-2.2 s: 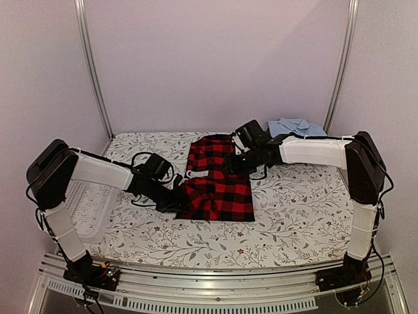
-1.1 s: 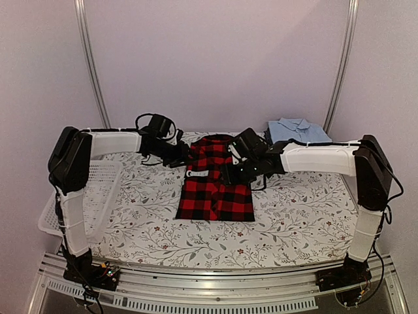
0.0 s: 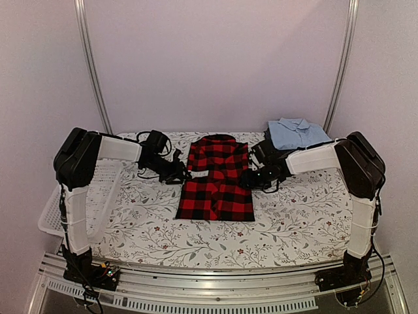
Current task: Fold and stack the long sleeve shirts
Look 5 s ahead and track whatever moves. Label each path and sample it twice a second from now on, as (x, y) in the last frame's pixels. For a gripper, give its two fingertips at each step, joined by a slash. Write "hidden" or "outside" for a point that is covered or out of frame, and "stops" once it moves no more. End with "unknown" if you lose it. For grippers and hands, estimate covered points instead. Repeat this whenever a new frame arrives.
robot's left gripper: (184, 181)/(191, 178) (181, 181)/(189, 177) (184, 180)/(190, 177) (188, 178)/(188, 178) (186, 171)/(186, 171) (185, 171)/(185, 171) (180, 174)/(188, 171) (172, 171)/(181, 168) (174, 205)/(181, 202) (172, 213)/(179, 210) (173, 213)/(178, 211)
robot's right gripper: (239, 185)/(250, 185) (239, 182)/(248, 182) (241, 182)/(247, 182) (243, 183)/(246, 183) (245, 176)/(245, 176) (242, 168)/(244, 168) (236, 171)/(249, 170) (236, 164)/(245, 164) (233, 183)/(242, 182) (237, 185)/(248, 185) (246, 208)/(253, 208)

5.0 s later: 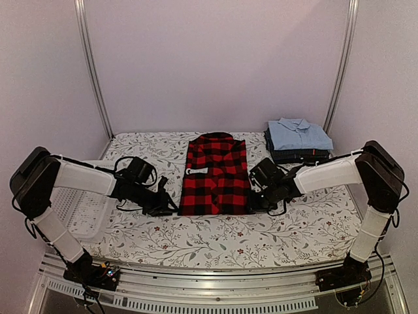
red and black plaid shirt: (216, 176) (216, 176) (216, 176) (216, 176) (215, 179) (210, 185) (208, 174) (210, 176) (208, 210) (211, 203) (211, 202)
robot's left gripper: (173, 213)/(178, 211) (172, 213)/(177, 211) (175, 218)/(180, 216) (178, 216)/(183, 215) (181, 215)/(181, 215) (171, 223)/(171, 223) (173, 154)/(173, 154) (182, 158)/(182, 158) (175, 190)/(175, 190) (176, 176)/(176, 176) (168, 174)/(177, 170)
robot's right gripper: (246, 208)/(253, 208) (253, 213)/(260, 213) (252, 213)/(259, 213) (251, 212)/(256, 213) (252, 213)/(253, 213) (248, 222)/(248, 222) (240, 148)/(240, 148) (238, 162)/(238, 162) (244, 195)/(244, 195) (249, 180)/(249, 180) (244, 176)/(255, 177)

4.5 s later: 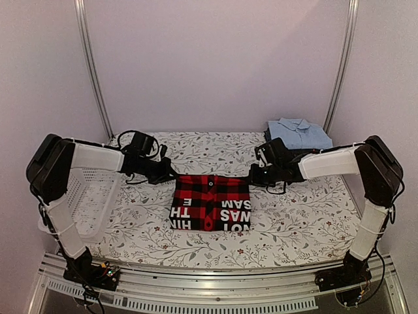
robot's left gripper: (177, 176)/(177, 176) (167, 173)/(177, 169) (181, 208)/(185, 207) (180, 218)/(183, 218) (188, 188)/(191, 188) (190, 181)/(192, 180) (188, 178)/(191, 178) (185, 176)/(189, 175) (183, 174)/(189, 172) (178, 199)/(184, 198) (171, 198)/(179, 196)
robot's right gripper: (249, 179)/(249, 179) (244, 175)/(255, 177) (215, 201)/(226, 199) (216, 211)/(227, 209) (213, 182)/(225, 181) (216, 179)/(225, 178) (222, 177)/(231, 177) (234, 174)/(243, 175) (213, 175)/(224, 175) (204, 202)/(215, 199) (206, 197)/(220, 194)

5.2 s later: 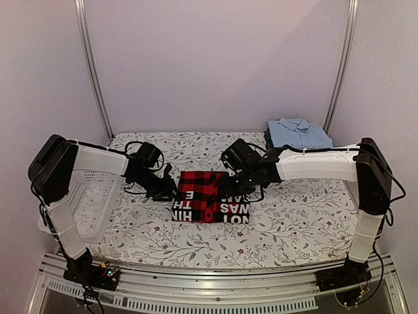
red and black plaid shirt: (211, 198) (211, 198) (211, 198) (208, 198) (204, 199) (187, 194) (176, 181) (164, 166) (177, 176) (192, 186) (201, 193)
robot's left gripper: (172, 199)/(180, 197) (174, 199)/(182, 197) (174, 199)/(181, 197) (180, 199)/(180, 199) (171, 197)/(171, 197) (158, 181)/(158, 181) (159, 163)/(159, 163) (166, 141)/(166, 140) (172, 146)/(172, 146) (213, 169)/(218, 168) (211, 161)/(226, 159)
robot's right gripper: (219, 192)/(233, 189) (241, 197)/(253, 196) (244, 201)/(254, 200) (246, 205)/(256, 204) (239, 204)/(249, 203) (214, 192)/(219, 192) (204, 198)/(207, 198) (169, 194)/(172, 195) (169, 192)/(173, 194) (224, 172)/(232, 177) (245, 178)/(258, 183)

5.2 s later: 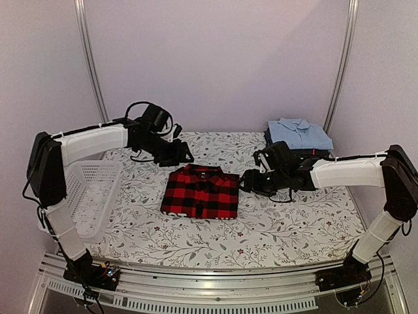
red and black plaid shirt: (201, 193) (201, 193) (201, 194) (201, 194) (194, 200) (182, 209) stops
robot's left gripper: (180, 164)/(194, 161) (158, 196)/(170, 193) (158, 207)/(169, 204) (165, 215)/(167, 215) (158, 225)/(158, 225) (142, 233)/(143, 233) (128, 214)/(149, 206) (138, 177)/(160, 172) (150, 175)/(171, 171) stops
robot's right gripper: (236, 186)/(250, 190) (220, 207)/(229, 207) (224, 220)/(230, 220) (224, 220)/(231, 220) (227, 220)/(234, 220) (233, 215)/(242, 214) (234, 209)/(251, 209) (249, 176)/(274, 180) (264, 156)/(281, 157) (268, 162)/(279, 162) (277, 161)/(279, 161)

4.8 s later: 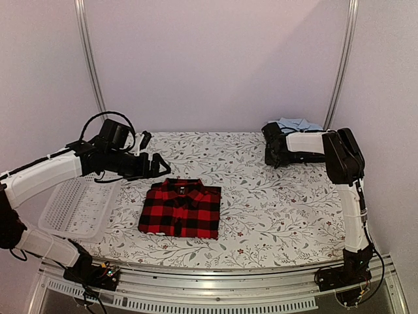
red and black plaid shirt: (181, 209) (181, 209) (181, 209) (181, 209) (181, 209) (181, 209) (181, 209) (181, 209) (179, 209) (175, 205) (173, 192)
stack of folded shirts with light blue top: (298, 141) (298, 141) (276, 156) (259, 164) (253, 166) stops
robot's left gripper: (150, 174)/(170, 171) (151, 175)/(171, 170) (154, 182)/(173, 177) (154, 189)/(173, 182) (150, 188)/(169, 181) (142, 194)/(163, 187) (142, 206)/(161, 199) (146, 209)/(157, 205) (154, 207)/(155, 206) (149, 204)/(150, 204) (151, 178)/(152, 178)
robot's right gripper: (273, 161)/(282, 161) (276, 162)/(276, 162) (247, 180)/(247, 180) (223, 192)/(224, 192) (209, 187)/(221, 189) (208, 203)/(221, 204) (208, 208)/(220, 209) (208, 208)/(217, 208) (211, 209)/(211, 209) (201, 199)/(202, 199) (198, 187)/(199, 187)

